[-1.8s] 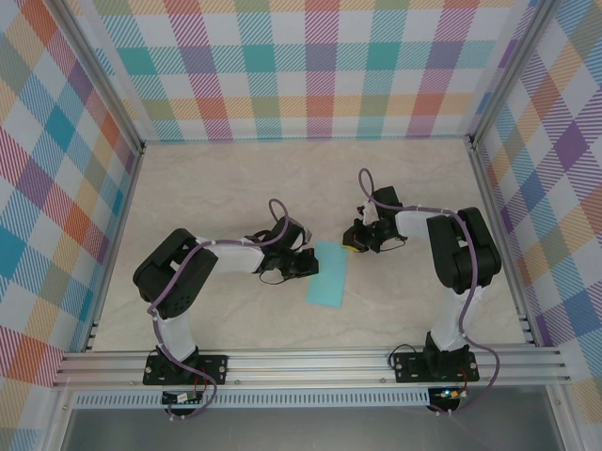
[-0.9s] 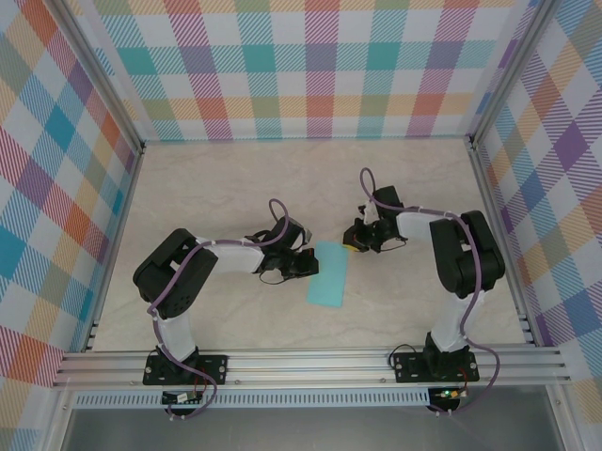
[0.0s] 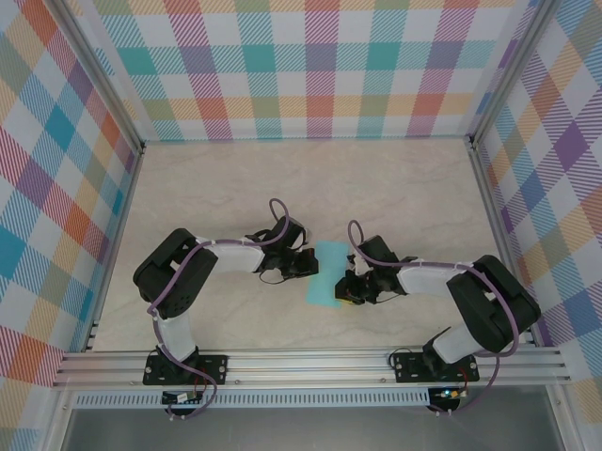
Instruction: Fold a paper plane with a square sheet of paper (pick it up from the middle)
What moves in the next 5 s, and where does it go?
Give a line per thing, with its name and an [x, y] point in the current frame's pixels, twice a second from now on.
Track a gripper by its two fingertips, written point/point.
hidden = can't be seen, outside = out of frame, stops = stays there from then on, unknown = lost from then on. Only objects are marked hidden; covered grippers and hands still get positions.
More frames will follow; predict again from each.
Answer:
robot's left gripper: [317, 273]/[317, 273] [317, 273]/[317, 273] [303, 274]/[311, 272] [296, 276]/[309, 272] [298, 276]/[309, 272] [299, 276]/[310, 272] [301, 277]/[310, 273] [304, 276]/[312, 272] [304, 275]/[313, 271] [307, 271]/[315, 267] [309, 270]/[312, 268]
robot's right gripper: [334, 297]/[337, 298] [335, 298]/[338, 300] [342, 288]/[352, 291] [336, 278]/[346, 281] [328, 274]/[337, 278] [328, 277]/[337, 280] [328, 276]/[336, 279] [328, 276]/[336, 279] [328, 276]/[336, 279] [329, 275]/[337, 279] [334, 269]/[348, 273]

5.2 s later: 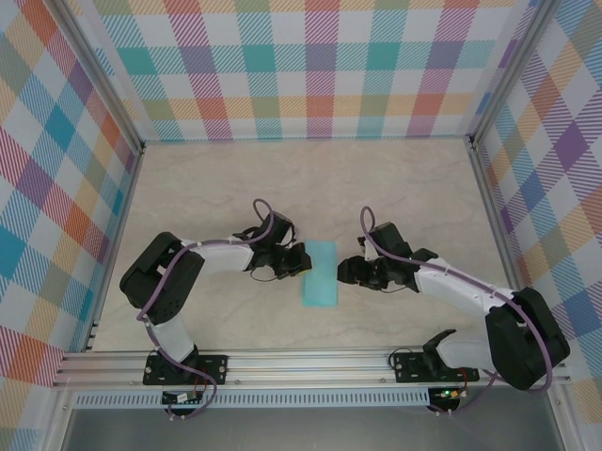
robot's left gripper: [311, 268]/[311, 268] [311, 267]/[312, 267] [312, 267]/[315, 266] [312, 267]/[315, 266] [312, 267]/[315, 266] [305, 266]/[311, 263] [293, 265]/[302, 262] [294, 270]/[301, 267] [298, 274]/[305, 271] stops
robot's right gripper: [338, 277]/[353, 280] [320, 296]/[337, 290] [303, 306]/[319, 290] [304, 300]/[318, 287] [311, 295]/[316, 290] [316, 289]/[316, 289] [322, 287]/[322, 287] [326, 284]/[327, 284] [328, 279]/[329, 279] stops

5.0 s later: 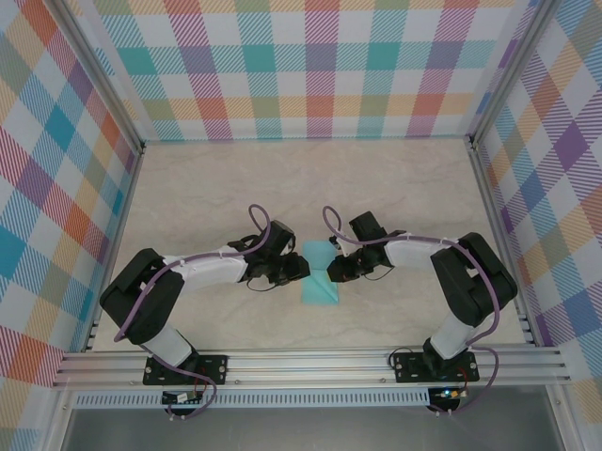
robot's left gripper: [301, 276]/[308, 274] [302, 277]/[308, 274] [308, 277]/[313, 275] [314, 274]/[318, 272] stops
robot's right gripper: [328, 277]/[330, 277] [326, 278]/[328, 277] [327, 277]/[329, 277] [327, 278]/[329, 278] [327, 278]/[329, 278] [327, 279]/[330, 278] [326, 277]/[331, 276] [328, 272]/[332, 272] [323, 289]/[326, 290] [327, 292]/[330, 293] [332, 296]/[335, 296]

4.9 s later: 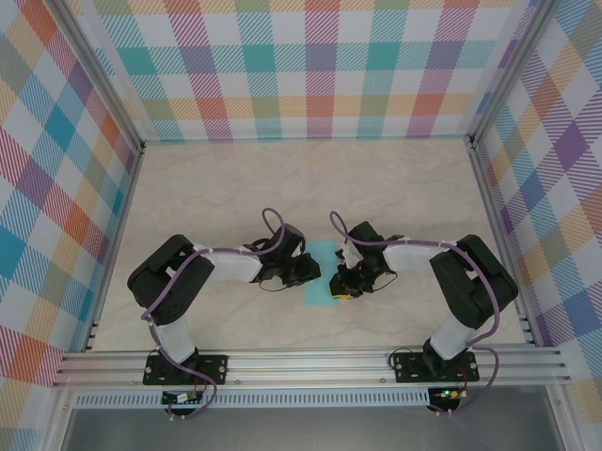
robot's left gripper: [316, 277]/[319, 276] [316, 277]/[319, 276] [316, 277]/[319, 276] [316, 277]/[319, 276] [317, 278]/[319, 276] [317, 278]/[319, 276] [317, 278]/[320, 276] [318, 277]/[321, 276] [325, 284]/[329, 283] stops

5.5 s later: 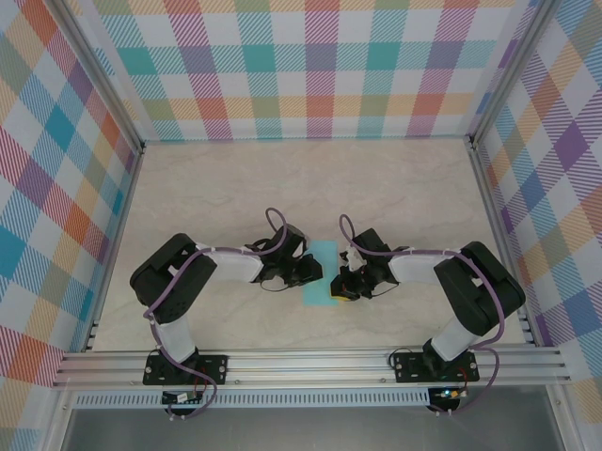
robot's left gripper: [317, 276]/[320, 275] [313, 273]/[316, 272] [307, 269]/[310, 267] [299, 262]/[302, 261] [313, 268]/[316, 267] [312, 276]/[315, 275] stops
robot's right gripper: [331, 297]/[332, 298] [330, 297]/[331, 297] [330, 297]/[331, 297] [330, 297]/[331, 297] [329, 296]/[330, 297] [332, 295]/[334, 296] [325, 295]/[328, 296] [332, 305]/[335, 306] [336, 285]/[345, 289] [329, 280]/[338, 284] [326, 277]/[332, 280]

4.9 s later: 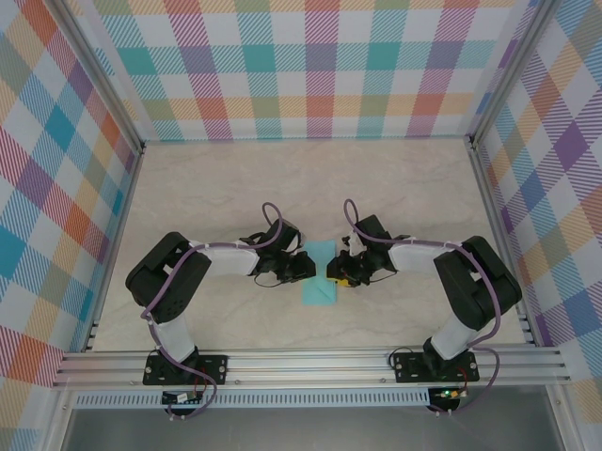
light blue folded paper: [319, 272] [322, 271] [355, 254] [367, 257] [345, 267] [329, 268] stops
robot's left gripper: [311, 276]/[315, 275] [308, 264]/[315, 262] [266, 259]/[279, 253] [244, 267]/[262, 257] [233, 272]/[252, 262] [248, 277]/[264, 269] [298, 269]/[308, 266] [315, 272]/[320, 271] stops
robot's right gripper: [326, 277]/[333, 281] [329, 278]/[330, 279] [352, 262]/[353, 263] [383, 267]/[384, 267] [321, 272]/[324, 272] [316, 265]/[332, 266] [349, 279]/[362, 285] [343, 275]/[353, 281] [342, 265]/[353, 272] stops

